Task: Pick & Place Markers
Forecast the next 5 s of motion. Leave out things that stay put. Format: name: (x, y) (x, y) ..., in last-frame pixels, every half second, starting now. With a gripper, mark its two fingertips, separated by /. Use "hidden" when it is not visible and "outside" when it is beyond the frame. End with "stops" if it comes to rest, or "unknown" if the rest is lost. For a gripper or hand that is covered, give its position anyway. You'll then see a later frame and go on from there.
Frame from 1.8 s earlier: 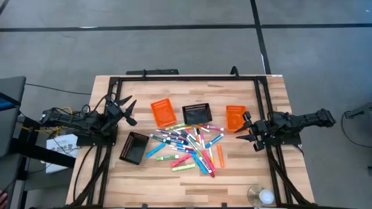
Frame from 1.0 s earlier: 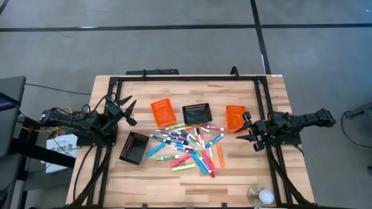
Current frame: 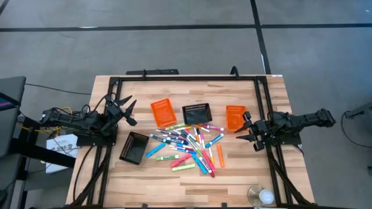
dark green marker: (160, 139) (160, 139) (160, 139) (160, 139) (160, 139) (160, 139) (160, 139) (160, 139) (160, 139) (159, 138) (151, 137)
robot's left gripper: (133, 96)/(137, 100) (133, 96)/(137, 100) (133, 97)/(137, 100) (135, 99)/(138, 102) (137, 102)/(139, 107) (146, 111)/(147, 115) (166, 120)/(167, 125) (162, 128)/(163, 133) (160, 137)/(160, 142) (159, 139)/(159, 142) (156, 132)/(156, 135)
robot's right gripper: (236, 138)/(234, 133) (236, 138)/(234, 133) (236, 138)/(234, 133) (236, 137)/(234, 133) (237, 136)/(236, 132) (245, 125)/(244, 120) (243, 117)/(242, 112) (206, 122)/(206, 118) (189, 120)/(190, 113) (189, 119)/(190, 112) (189, 116)/(190, 110)

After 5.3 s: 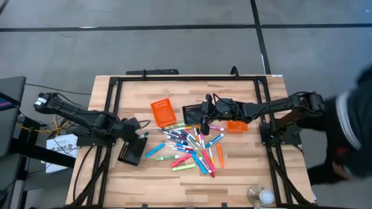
dark green marker: (139, 138) (133, 147) (131, 150) stops
thin purple marker: (165, 131) (165, 131) (165, 131) (165, 131) (165, 131) (168, 132) (170, 128) (170, 120) (167, 106) (165, 109) (165, 110)
robot's left gripper: (138, 138)/(139, 140) (133, 142)/(135, 145) (153, 143)/(154, 147) (162, 134)/(163, 140) (162, 127)/(163, 133) (162, 128)/(163, 133) (162, 134)/(162, 135) (164, 118)/(164, 119) (161, 108)/(161, 109) (162, 106)/(162, 110) (167, 113)/(167, 117)

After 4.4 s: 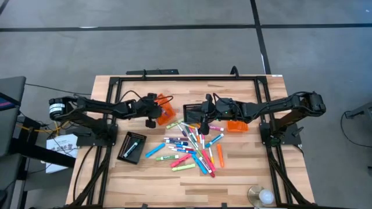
robot's left gripper: (162, 108)/(162, 111) (166, 111)/(166, 115) (167, 116)/(167, 121) (168, 116)/(168, 120) (167, 112)/(168, 117) stops
robot's right gripper: (189, 116)/(190, 111) (189, 117)/(190, 112) (191, 128)/(191, 123) (189, 135)/(190, 130) (188, 148)/(190, 143) (189, 142)/(191, 137) (180, 130)/(183, 126) (181, 131)/(183, 128) (181, 123)/(182, 122) (197, 111)/(198, 109) (189, 117)/(190, 114)

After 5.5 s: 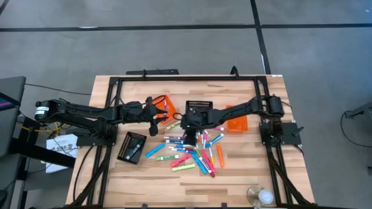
thin black-capped marker: (196, 135) (196, 135) (196, 132) hidden hidden hidden hidden (197, 108) stops
robot's left gripper: (168, 113)/(168, 117) (168, 114)/(169, 118) (169, 116)/(170, 121) (167, 123)/(167, 127) stops
robot's right gripper: (185, 131)/(186, 127) (187, 124)/(189, 118) (185, 128)/(186, 123) (186, 128)/(186, 127) (187, 118)/(187, 117) (196, 109)/(197, 108) (195, 118)/(197, 114) (198, 130)/(200, 125) (198, 125)/(201, 122) stops

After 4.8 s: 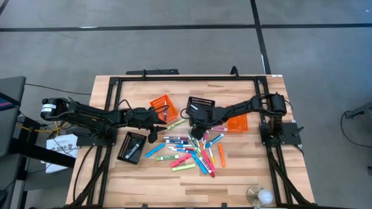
thin orange-capped marker: (203, 128) hidden hidden hidden hidden hidden (203, 111) hidden hidden (203, 111) (203, 111)
robot's left gripper: (167, 124)/(167, 128) (167, 124)/(167, 128) (167, 124)/(167, 128) (167, 124)/(167, 128) (167, 127)/(167, 131) (168, 127)/(168, 131) (168, 127)/(168, 131) (168, 126)/(168, 131) (168, 126)/(168, 131) (168, 133)/(168, 137) (165, 146)/(164, 150)
robot's right gripper: (200, 127)/(203, 124) (191, 125)/(191, 124) (197, 109)/(198, 108) (196, 118)/(199, 113) (196, 138)/(199, 132) (199, 134)/(202, 130) (197, 133)/(198, 132) (190, 115)/(191, 114) (200, 111)/(201, 108) (194, 128)/(196, 124) (196, 137)/(199, 133)

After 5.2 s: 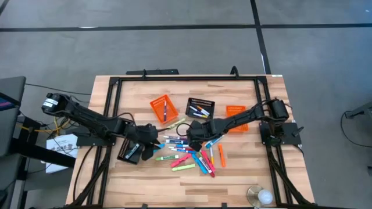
blue highlighter: (155, 150) (155, 149) (155, 146) (159, 139) (164, 140) (166, 141) (166, 142) (167, 141) (170, 144) (194, 142) (220, 138)
robot's left gripper: (160, 144)/(160, 148) (156, 145)/(156, 149) (157, 145)/(157, 147) (161, 136)/(162, 138) (165, 140)/(165, 143) (168, 140)/(168, 143) (168, 140)/(168, 143) (168, 140)/(168, 143) (168, 137)/(168, 142) (167, 134)/(167, 141) (165, 134)/(166, 141)
robot's right gripper: (197, 136)/(200, 132) (197, 136)/(200, 133) (197, 136)/(199, 132) (190, 138)/(191, 133) (172, 142)/(172, 137) (168, 146)/(168, 141) (168, 145)/(168, 141) (169, 144)/(169, 141) (173, 144)/(173, 141) (195, 128)/(196, 126) (233, 118)/(236, 117)

